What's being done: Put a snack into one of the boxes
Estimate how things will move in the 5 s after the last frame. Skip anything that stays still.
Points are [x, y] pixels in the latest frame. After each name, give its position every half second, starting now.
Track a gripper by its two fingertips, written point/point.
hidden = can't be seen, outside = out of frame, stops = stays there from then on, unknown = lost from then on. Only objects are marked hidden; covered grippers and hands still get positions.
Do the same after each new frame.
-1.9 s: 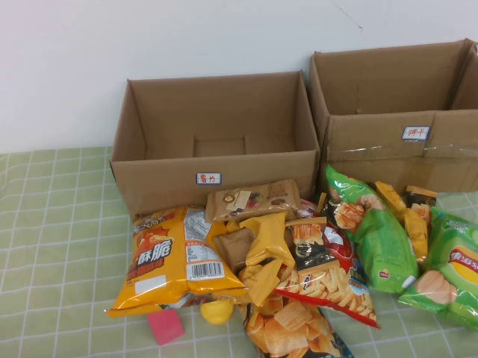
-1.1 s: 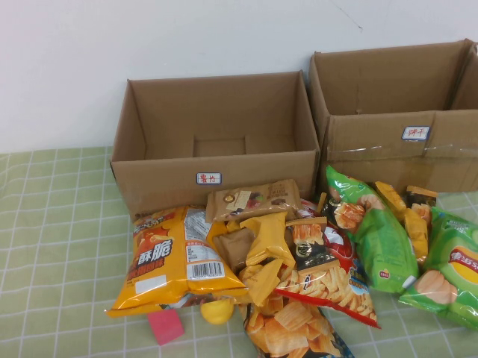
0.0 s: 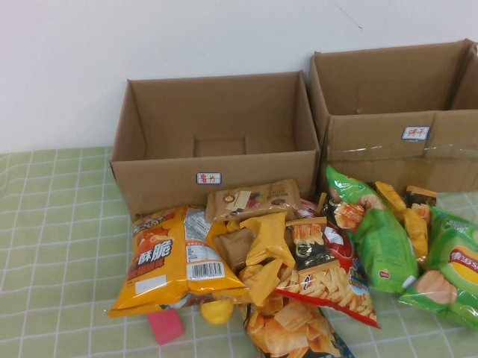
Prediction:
green Lay's chip bag: [453, 268] [453, 268] [453, 268] [453, 268] [453, 268] [453, 268] [453, 268] [453, 268] [453, 270] [456, 271] [467, 251]
robot's left gripper: outside outside outside outside outside outside [4, 307]/[4, 307] [6, 308]/[6, 308] stops
robot's right gripper: outside outside outside outside outside outside [466, 305]/[466, 305] [447, 284]/outside [454, 297]/outside [448, 315]/outside outside

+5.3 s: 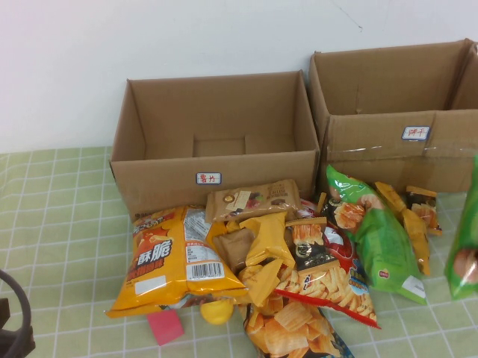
green Lay's chip bag: [474, 239] [366, 78] [241, 57] [225, 140] stops
small yellow snack packet: [267, 239] [267, 239] [267, 239] [267, 239] [267, 239] [267, 239] [267, 239] [267, 239] [268, 240] [274, 229] [305, 147]
robot's left gripper: [9, 306]/[9, 306] [12, 304]/[12, 304] [14, 304]/[14, 304] [15, 304]/[15, 304] [22, 303]/[22, 303] [23, 302]/[23, 302] [74, 266]/[74, 266] [212, 200]/[212, 200] [250, 218]/[294, 232] [266, 237]/[297, 246] [278, 209]/[295, 214]
robot's right gripper: outside [356, 99]/[358, 98] [239, 68]/[251, 67] [241, 83]/[259, 80] [390, 43]/[390, 43] [439, 169]/[440, 168] outside outside outside outside outside

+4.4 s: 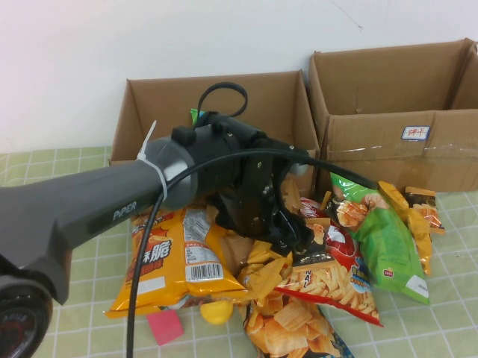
small yellow snack packet: [270, 240] [301, 158] [332, 80] [361, 71] hidden hidden hidden hidden hidden hidden hidden
robot's left gripper: [264, 236]/[300, 247] [274, 221]/[291, 227] [335, 81]/[353, 86] [349, 57]/[380, 66] [343, 74]/[355, 79] outside [155, 99]/[155, 99] [147, 302]/[147, 302] [66, 305]/[66, 305] outside outside

